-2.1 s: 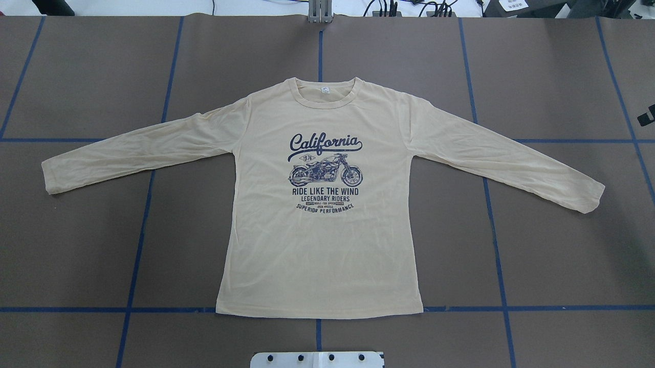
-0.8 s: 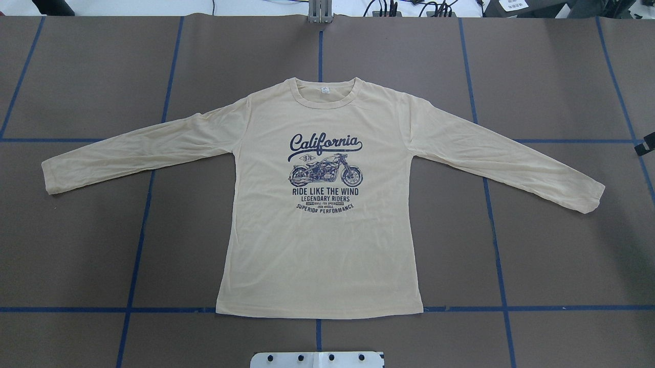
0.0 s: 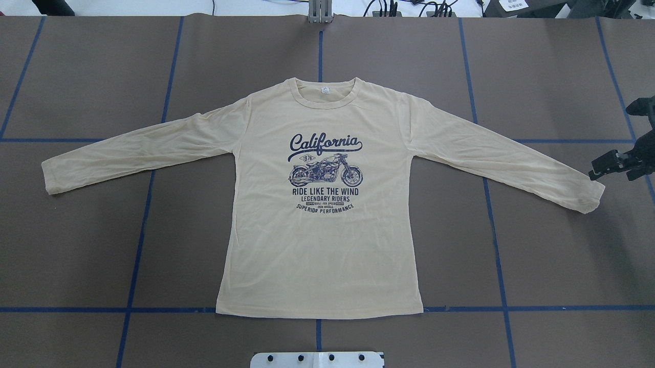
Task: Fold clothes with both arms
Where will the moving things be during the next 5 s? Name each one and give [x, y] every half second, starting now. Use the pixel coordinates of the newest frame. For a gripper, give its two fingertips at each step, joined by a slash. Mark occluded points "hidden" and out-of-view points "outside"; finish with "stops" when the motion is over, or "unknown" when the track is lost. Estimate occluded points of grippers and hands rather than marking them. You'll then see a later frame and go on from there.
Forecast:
cream long-sleeve shirt: [321, 191] [321, 191] [321, 191] [321, 191] [321, 191] [321, 191] [315, 190] [309, 191] [302, 193] stops
robot's left gripper: outside outside outside outside outside outside outside outside outside outside [11, 129]/[43, 141]
robot's right gripper: [592, 177]/[628, 177] [588, 178]/[623, 181] [587, 184]/[621, 188] [586, 187]/[614, 191] [591, 189]/[595, 190] [575, 172]/[576, 172] [482, 133]/[483, 133] [354, 107]/[354, 107] [276, 98]/[276, 98] [246, 106]/[251, 108] [228, 97]/[262, 112]

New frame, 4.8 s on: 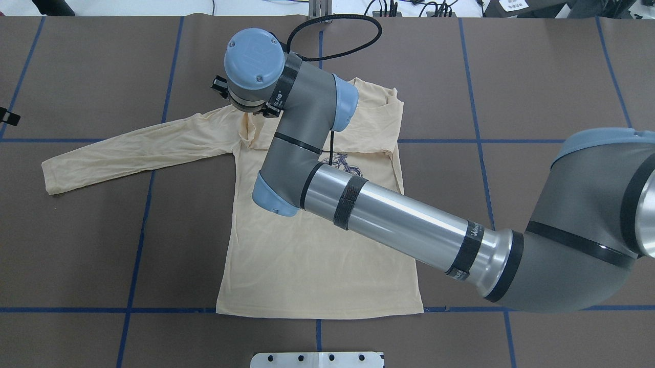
cream long-sleeve shirt: [300, 195] [300, 195] [300, 195] [300, 195] [300, 195] [302, 196] [306, 197] [310, 198] [317, 201] stops
robot's left gripper: outside/[27, 127] [19, 141]/[49, 152] [23, 150]/[50, 158] [35, 154]/[56, 160] [39, 158]/[57, 163] [46, 162]/[49, 163] [74, 157]/[74, 157] [174, 121]/[175, 121] [304, 111]/[305, 111] [388, 105]/[388, 105] [393, 105]/[405, 100]
robot's right gripper: [235, 101]/[256, 111] [226, 96]/[263, 112] [231, 97]/[268, 114] [236, 100]/[273, 116] [239, 101]/[275, 117] [238, 100]/[275, 116] [264, 96]/[300, 113] [364, 93]/[397, 109] [468, 93]/[501, 105] [498, 103]/[531, 114] [489, 108]/[523, 120]

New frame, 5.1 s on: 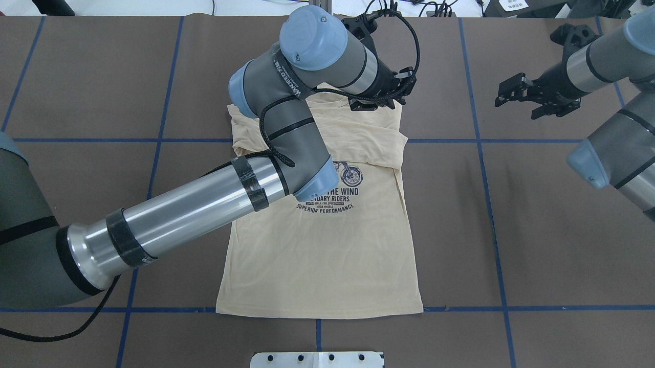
robot's left gripper: [390, 104]/[405, 98] [319, 106]/[353, 91] [229, 109]/[260, 101] [183, 110]/[214, 103] [176, 112]/[207, 104] [175, 113]/[206, 105] [174, 113]/[206, 104] [174, 112]/[206, 103] [174, 114]/[206, 106] [180, 194]/[213, 180] [207, 295]/[240, 279]
robot's right gripper: [485, 111]/[518, 124] [438, 154]/[470, 173] [401, 210]/[434, 233] [391, 241]/[422, 267] [397, 250]/[427, 277] [400, 276]/[430, 303] [403, 288]/[432, 314] [405, 294]/[427, 313] [418, 303]/[420, 304] stops

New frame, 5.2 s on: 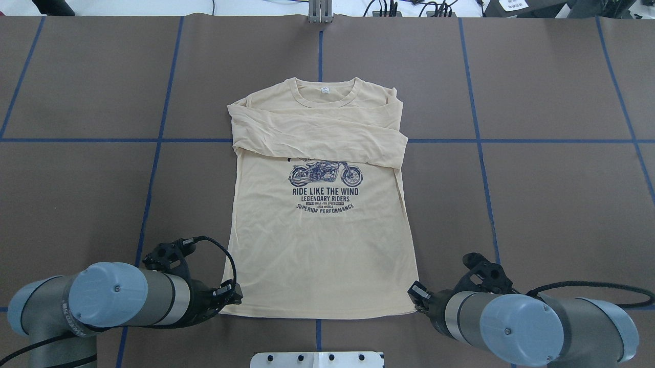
cream long-sleeve shirt: [319, 201] [319, 201] [319, 201] [320, 185] [320, 169] [318, 151] [317, 139] stops
robot's left gripper: [211, 310]/[240, 297] [212, 315]/[234, 306] [214, 315]/[230, 308] [225, 310]/[225, 310] [234, 210]/[234, 210] [232, 118]/[233, 118] [230, 98]/[231, 97] [231, 93]/[231, 93] [232, 92]/[232, 92] [228, 94]/[234, 91] [213, 82]/[231, 73]
robot's right gripper: [419, 305]/[420, 305] [419, 305]/[419, 305] [419, 305]/[420, 305] [419, 297]/[420, 298] [423, 216]/[424, 216] [408, 135]/[408, 136] [400, 100]/[400, 101] [403, 94]/[404, 94] [405, 90]/[405, 91] [401, 86]/[404, 88] [385, 70]/[410, 90]

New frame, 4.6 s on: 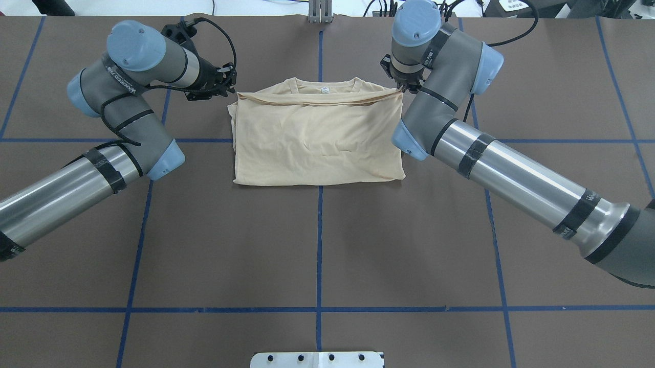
cream long-sleeve shirt: [317, 134] [317, 134] [317, 134] [317, 134] [317, 134] [317, 134] [317, 134] [317, 134] [337, 160] [361, 196] [374, 226]
robot's left gripper: [224, 95]/[238, 87] [209, 79]/[227, 70] [202, 79]/[221, 70] [198, 82]/[218, 73] [197, 84]/[217, 75] [195, 87]/[214, 78] [195, 88]/[214, 79] [195, 88]/[214, 79] [196, 100]/[215, 91] [215, 125]/[234, 114] [244, 167]/[266, 154]
robot's right gripper: [395, 79]/[404, 86] [389, 83]/[418, 107] [395, 145]/[424, 169] [392, 165]/[421, 187] [395, 170]/[417, 186] [400, 168]/[411, 176] [404, 170]/[404, 171] [405, 169]/[406, 169] [425, 201]/[426, 202] [434, 279]/[435, 279] [435, 340]/[436, 341]

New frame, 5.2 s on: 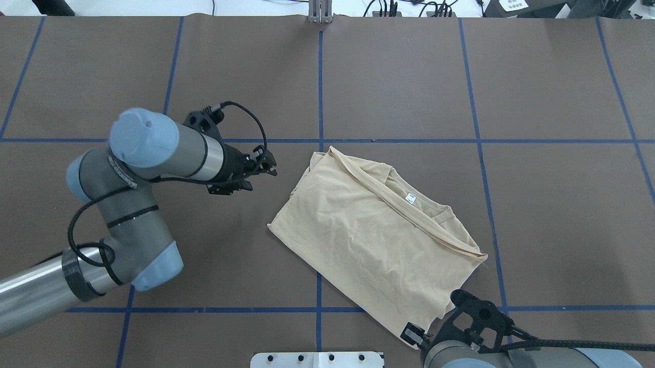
cream long-sleeve shirt: [379, 241] [379, 241] [378, 241] [359, 231] [340, 222] [325, 212] [315, 202] [305, 193] [299, 187] stops
robot's left gripper: [254, 191]/[277, 177] [265, 232]/[288, 220] [271, 236]/[285, 228] [274, 216]/[275, 216] [249, 162]/[249, 161] [243, 104]/[244, 103] [232, 91]/[251, 85] [230, 86]/[249, 80] [229, 86]/[248, 80] [229, 86]/[248, 80] [221, 94]/[240, 87]
robot's right gripper: [428, 337]/[443, 347] [407, 281]/[449, 312] [404, 259]/[445, 290] [405, 255]/[446, 286] [394, 235]/[435, 264] [353, 230]/[388, 258] [336, 241]/[365, 271] [338, 235]/[361, 267] [340, 236]/[361, 266] [346, 248]/[351, 255] [346, 251]/[348, 253]

